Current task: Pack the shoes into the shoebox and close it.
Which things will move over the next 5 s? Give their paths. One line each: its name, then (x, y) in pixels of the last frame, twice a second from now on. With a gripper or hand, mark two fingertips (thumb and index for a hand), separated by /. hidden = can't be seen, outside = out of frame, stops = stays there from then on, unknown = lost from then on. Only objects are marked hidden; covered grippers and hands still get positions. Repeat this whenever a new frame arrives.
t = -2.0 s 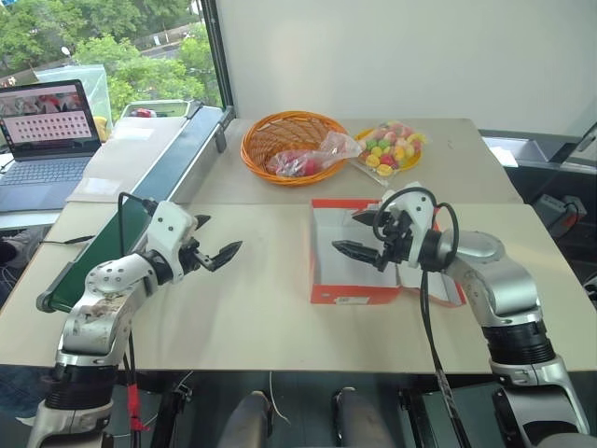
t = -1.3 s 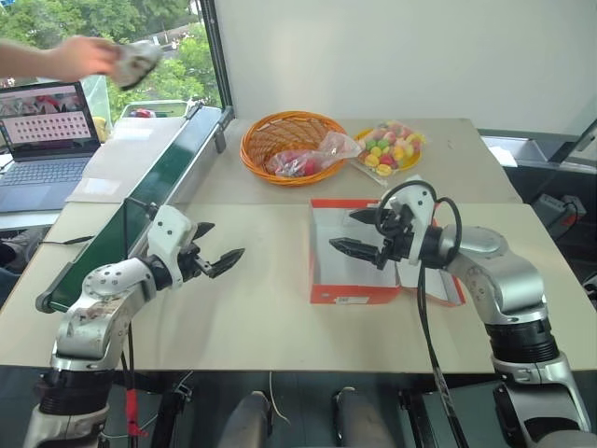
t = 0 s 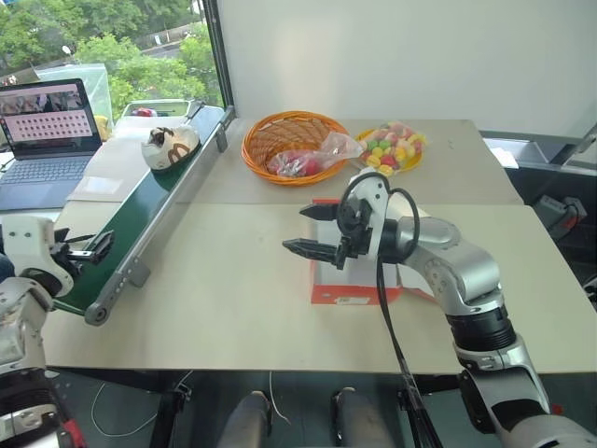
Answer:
white sneaker with brown logo: (171, 148) (151, 172) (154, 188) (156, 205) (196, 200) (276, 143) (315, 162) (327, 181) (339, 188) (370, 214) (370, 247)
left gripper: (69, 229)/(113, 231) (67, 224)/(107, 228) (92, 225)/(129, 230) (117, 226)/(151, 231) (173, 214)/(203, 219) (253, 171)/(279, 171) (295, 187)/(320, 189) (304, 206)/(330, 209) (284, 220)/(317, 233) (273, 234)/(303, 258) (281, 236)/(314, 260)
right gripper: (299, 212)/(282, 243) (302, 213)/(286, 244) (309, 208)/(291, 237) (316, 204)/(296, 231) (317, 168)/(305, 168) (329, 155)/(321, 151) (340, 157)/(333, 152) (342, 171)/(336, 164) (354, 176)/(347, 170) (381, 199)/(372, 196) (375, 229)/(367, 234)

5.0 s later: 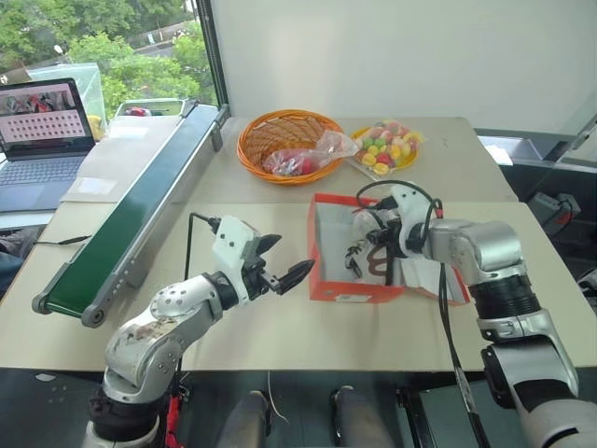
white sneaker with brown logo: hidden (37, 73) (204, 103) (199, 116) (185, 136) (162, 161) (141, 185) (119, 208) (193, 171) (284, 129) (310, 123)
left gripper: (282, 236)/(314, 260) (278, 238)/(312, 260) (249, 222)/(284, 242) (132, 203)/(173, 206) (103, 210)/(146, 208) (102, 201)/(143, 202) (101, 196)/(140, 204) (101, 191)/(136, 206) (171, 161)/(200, 172) (262, 128)/(279, 133) (287, 124)/(302, 128)
right gripper: (375, 231)/(367, 236) (366, 214)/(351, 227) (343, 158)/(314, 174) (288, 175)/(270, 200) (272, 188)/(254, 218) (274, 189)/(254, 220) (279, 189)/(258, 220) (284, 189)/(262, 220) (304, 165)/(287, 182) (327, 135)/(318, 134) (334, 126)/(326, 121)
human hand: outside (35, 93)/(53, 77) (202, 119)/(223, 113) outside outside outside outside outside outside outside outside

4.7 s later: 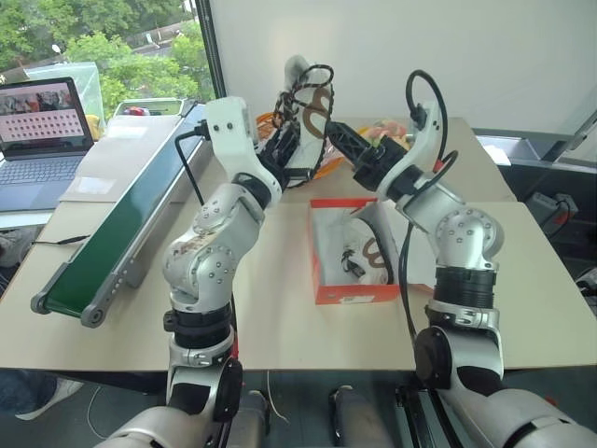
white sneaker with brown logo: (305, 121) (314, 123) (322, 125) (327, 130) (324, 154) (355, 226) (343, 238) (333, 248) stops
left gripper: (282, 122)/(297, 126) (290, 126)/(306, 130) (299, 129)/(315, 133) (300, 138)/(317, 142) (272, 170)/(297, 171) (261, 198)/(285, 203) (250, 194)/(276, 200) (239, 191)/(266, 198) (249, 193)/(275, 201) (276, 214)/(294, 232) (287, 230)/(297, 254)
right gripper: (333, 127)/(326, 122) (334, 125)/(327, 120) (335, 124)/(328, 118) (335, 124)/(327, 118) (335, 147)/(328, 141) (363, 213)/(356, 208) (348, 220)/(342, 221) (334, 224)/(327, 231) (358, 201)/(338, 221) (416, 232)/(399, 239) (426, 284)/(418, 280)

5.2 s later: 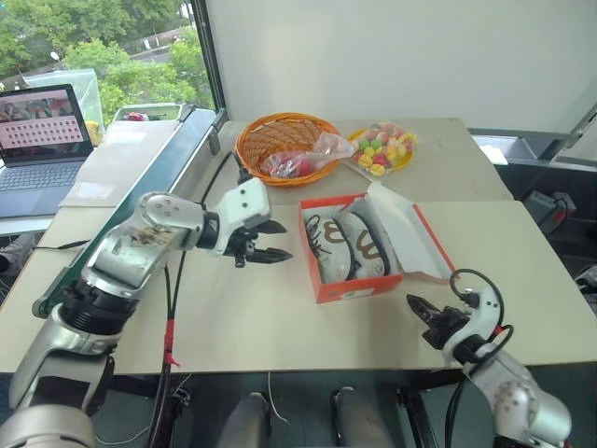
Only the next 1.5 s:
red shoebox with hinged lid: (374, 244) (376, 243) (354, 233) (347, 246)
left gripper: (286, 231)/(293, 257) (276, 228)/(282, 253) (285, 227)/(289, 253) (266, 230)/(274, 253)
right gripper: (414, 300)/(407, 295) (423, 274)/(414, 272) (404, 227)/(396, 225) (354, 245)/(349, 251)

